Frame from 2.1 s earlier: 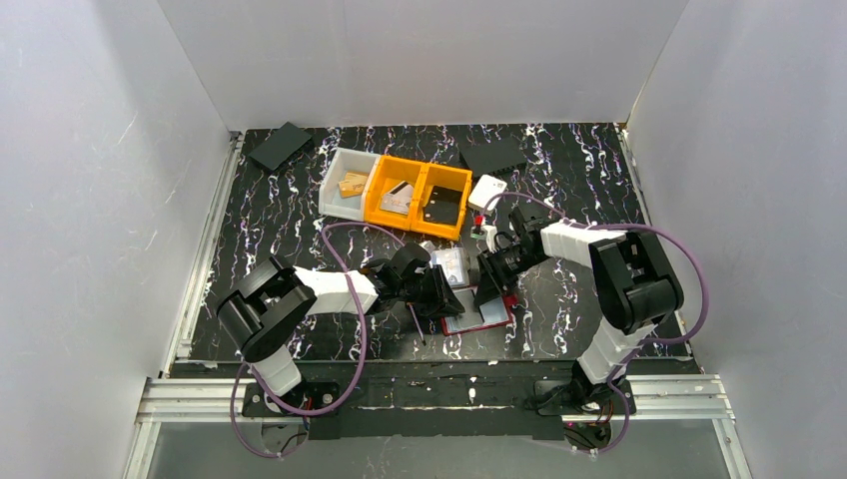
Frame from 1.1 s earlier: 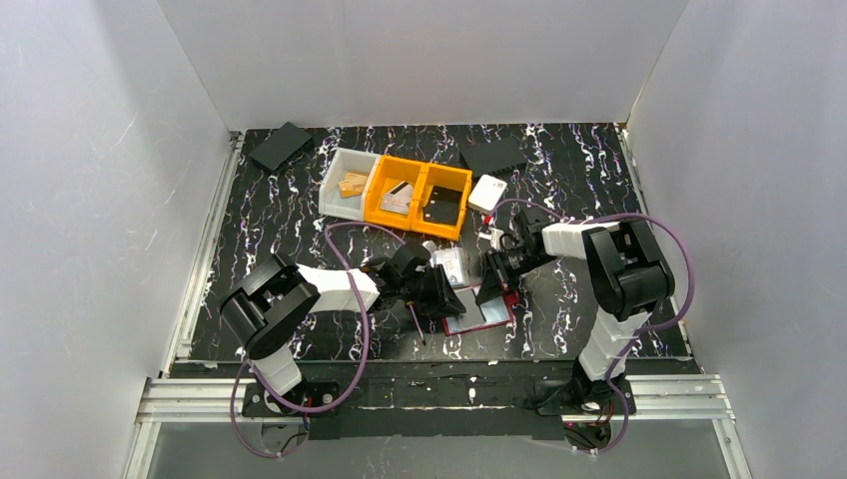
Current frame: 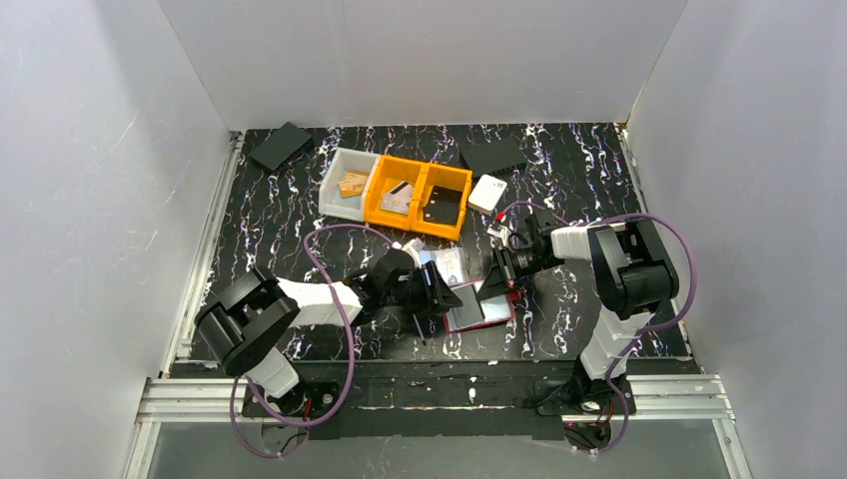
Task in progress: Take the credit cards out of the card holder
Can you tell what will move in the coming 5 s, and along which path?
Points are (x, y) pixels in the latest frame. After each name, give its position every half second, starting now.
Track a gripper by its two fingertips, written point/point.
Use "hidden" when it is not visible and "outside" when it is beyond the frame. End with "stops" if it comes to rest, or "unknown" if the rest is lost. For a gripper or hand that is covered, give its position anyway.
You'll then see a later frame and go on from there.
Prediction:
left gripper: (463, 303)/(459, 307) (468, 303)/(464, 307) (470, 305)/(465, 309) (469, 306)/(464, 310) (467, 308)/(463, 312) (466, 309)/(462, 312) (466, 309)/(462, 313) (466, 310)/(462, 314) (458, 312)/(454, 316) (451, 315)/(447, 319) (457, 308)/(453, 312)

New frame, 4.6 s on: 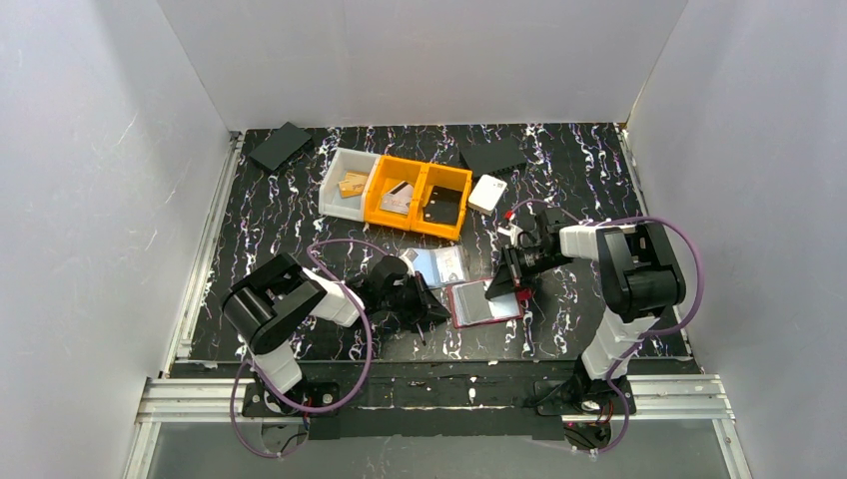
left gripper: (450, 315)/(446, 319) (458, 307)/(454, 311) (466, 298)/(462, 302) (470, 296)/(466, 300) stops

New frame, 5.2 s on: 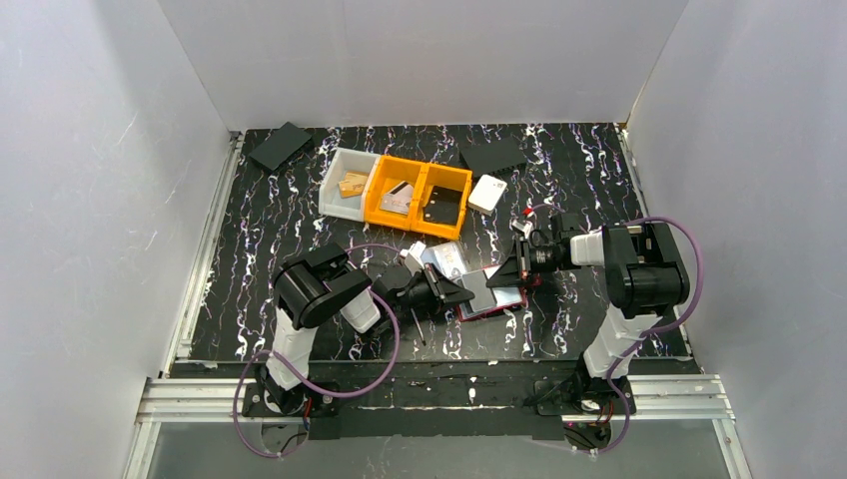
red card holder: (488, 292) (488, 293) (487, 294) (487, 295) (488, 292) (488, 285) (489, 276) (490, 272) stops
black credit card: (478, 292) (477, 293) (476, 294) (477, 295) (478, 292) (478, 285) (479, 277) (481, 275) stops
left gripper: (475, 294)/(471, 298) (469, 297)/(463, 303) (455, 300)/(446, 311) (425, 298)/(410, 320) (408, 295)/(390, 322) (447, 304)/(434, 322) (464, 302)/(455, 309) (467, 292)/(461, 301) (469, 288)/(463, 297) (472, 287)/(467, 293) (473, 284)/(469, 288)
right gripper: (486, 283)/(490, 287) (485, 284)/(489, 288) (485, 285)/(489, 289) (486, 285)/(490, 289) (486, 283)/(490, 287) (487, 276)/(491, 280) (487, 269)/(491, 273) (488, 266)/(492, 270) stops

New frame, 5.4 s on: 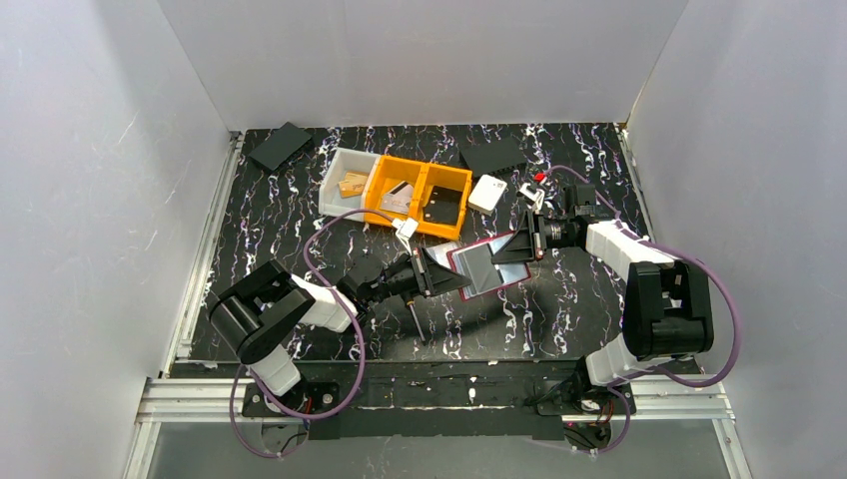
red card holder: (490, 266) (483, 267) (478, 267) (473, 271) (474, 295) (471, 308) stops
yellow and black screwdriver: (409, 302) (409, 302) (409, 302) (409, 302) (408, 302) (394, 308) (381, 314) stops
black credit card: (482, 269) (480, 267) (485, 266) (493, 262) (500, 255) (500, 255) (498, 257) (494, 261) (487, 263) (465, 263) (466, 261)
left gripper: (471, 281)/(467, 284) (465, 279)/(461, 283) (458, 278)/(454, 282) (452, 282)/(448, 286) (454, 301)/(450, 305) (455, 304)/(449, 310) (471, 284)/(463, 291) (500, 264)/(495, 270) (494, 266)/(490, 271) (472, 261)/(469, 269) (462, 258)/(458, 262)
right gripper: (491, 259)/(495, 263) (489, 261)/(492, 265) (494, 258)/(498, 262) (503, 253)/(507, 257) (511, 249)/(513, 253) (511, 251)/(513, 255) (509, 253)/(512, 257) (507, 254)/(510, 259) (510, 248)/(509, 258) stops

